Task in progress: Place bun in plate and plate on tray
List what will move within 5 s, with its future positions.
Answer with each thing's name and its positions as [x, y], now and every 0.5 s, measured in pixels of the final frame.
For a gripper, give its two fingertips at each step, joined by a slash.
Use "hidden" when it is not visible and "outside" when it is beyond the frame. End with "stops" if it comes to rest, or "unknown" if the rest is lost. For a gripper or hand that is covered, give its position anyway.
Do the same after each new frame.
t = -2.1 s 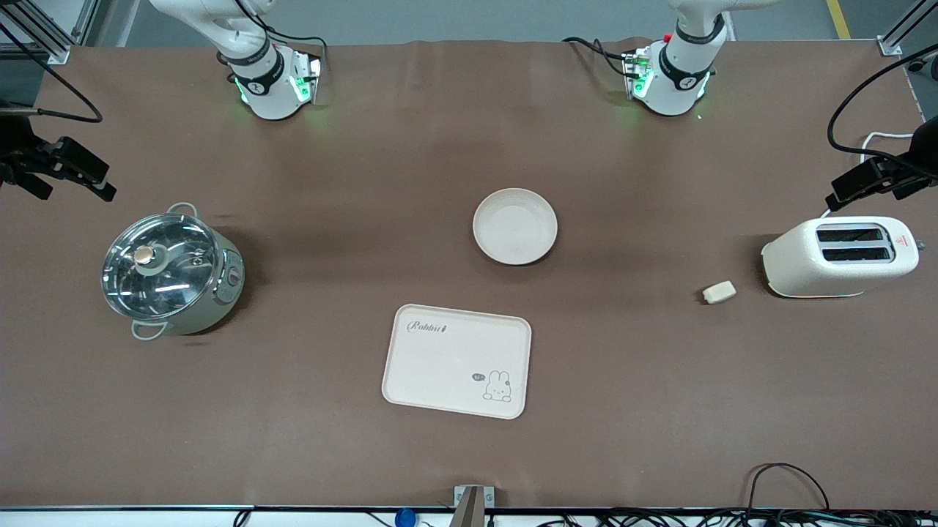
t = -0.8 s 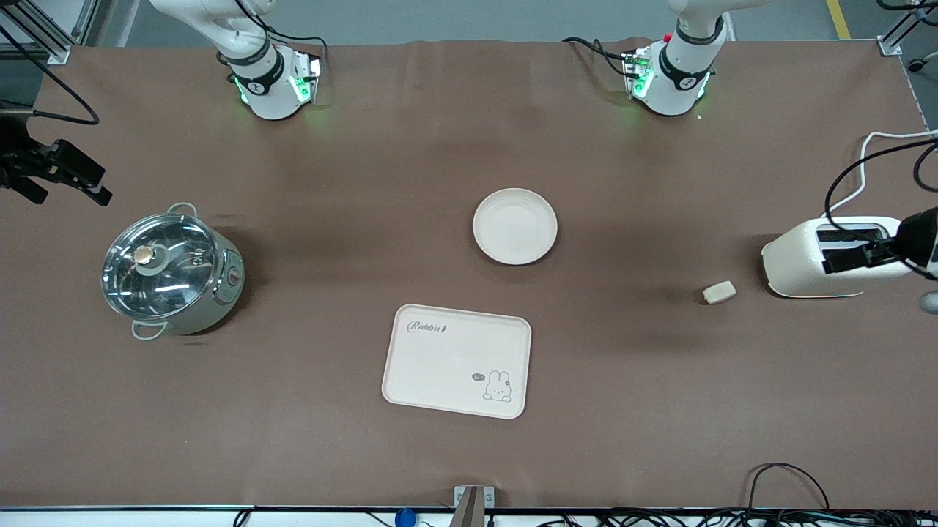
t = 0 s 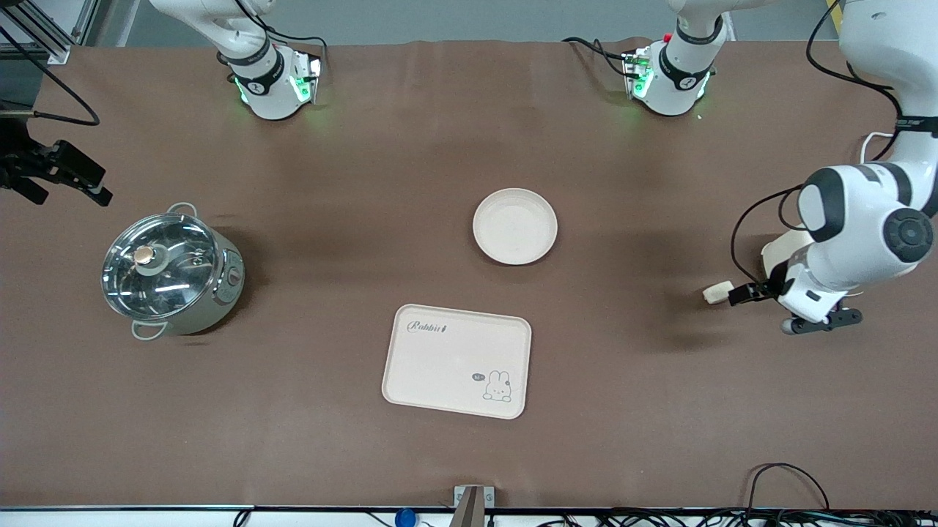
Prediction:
small white bun: [718, 293] [718, 293] [718, 293] [719, 293] [720, 293] [731, 289] [700, 272] [611, 247] [551, 243] [528, 243] [522, 241]
robot's left gripper: [733, 302]/[772, 294] [717, 295]/[755, 289] [707, 297]/[743, 291] [709, 297]/[743, 291] [720, 297]/[728, 296] [734, 293]/[737, 293] [712, 277]/[715, 276] [609, 247]/[612, 246] [551, 243]/[553, 242] [534, 241]/[536, 239] [520, 233]/[522, 231]
robot's right gripper: [47, 200]/[107, 202] [47, 200]/[107, 202] [47, 200]/[107, 202] [47, 200]/[107, 202] [47, 200]/[107, 202] [47, 200]/[107, 202] [46, 200]/[106, 202] [48, 191]/[107, 195] [65, 201]/[118, 207] [167, 219]/[211, 217] [280, 243]/[317, 246]

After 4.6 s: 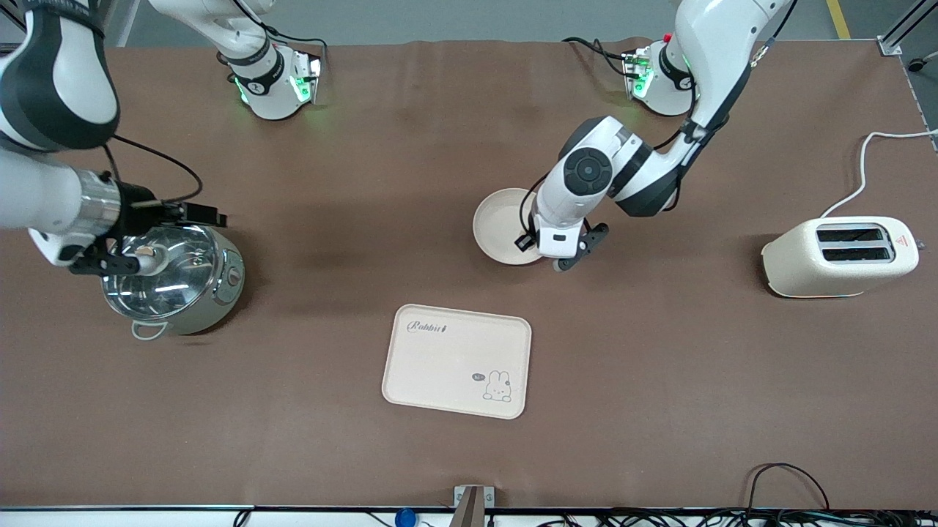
small white bun: [526, 243] [522, 241] [517, 239] [513, 244] [513, 242] [512, 255] [507, 293] [500, 321] [493, 346] [486, 371] [484, 378]
round white plate: [514, 225] [514, 225] [514, 225] [514, 225] [515, 225] [512, 238] [504, 267] [494, 294] [483, 319] [472, 345] [469, 351]
robot's left gripper: [530, 240]/[532, 238] [520, 233]/[521, 231] [515, 232]/[520, 227] [528, 245]/[551, 223] [592, 243]/[631, 222] [740, 260]/[795, 250] [805, 260]/[862, 249] [787, 241]/[848, 232] [826, 239]/[885, 232] [827, 232]/[886, 227] [822, 232]/[880, 227]
robot's right gripper: [181, 223]/[223, 221] [296, 243]/[333, 246] [382, 246]/[416, 251] [428, 239]/[460, 244] [458, 230]/[482, 233] [471, 228]/[481, 229] [472, 248]/[474, 248] [423, 315]/[424, 316] [426, 341]/[429, 342] [349, 365]/[380, 367] [208, 348]/[255, 351]

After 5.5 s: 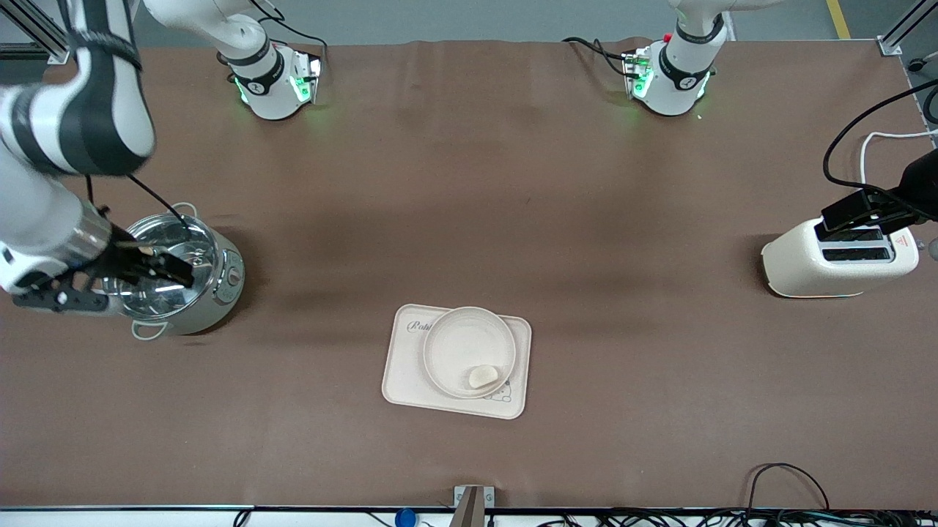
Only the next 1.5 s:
robot's left gripper: [819, 234]/[877, 229] [783, 234]/[841, 227] [784, 233]/[845, 228] [810, 236]/[871, 228]
robot's right gripper: [137, 280]/[187, 283] [84, 228]/[139, 230] [60, 225]/[117, 228] [40, 212]/[100, 215]

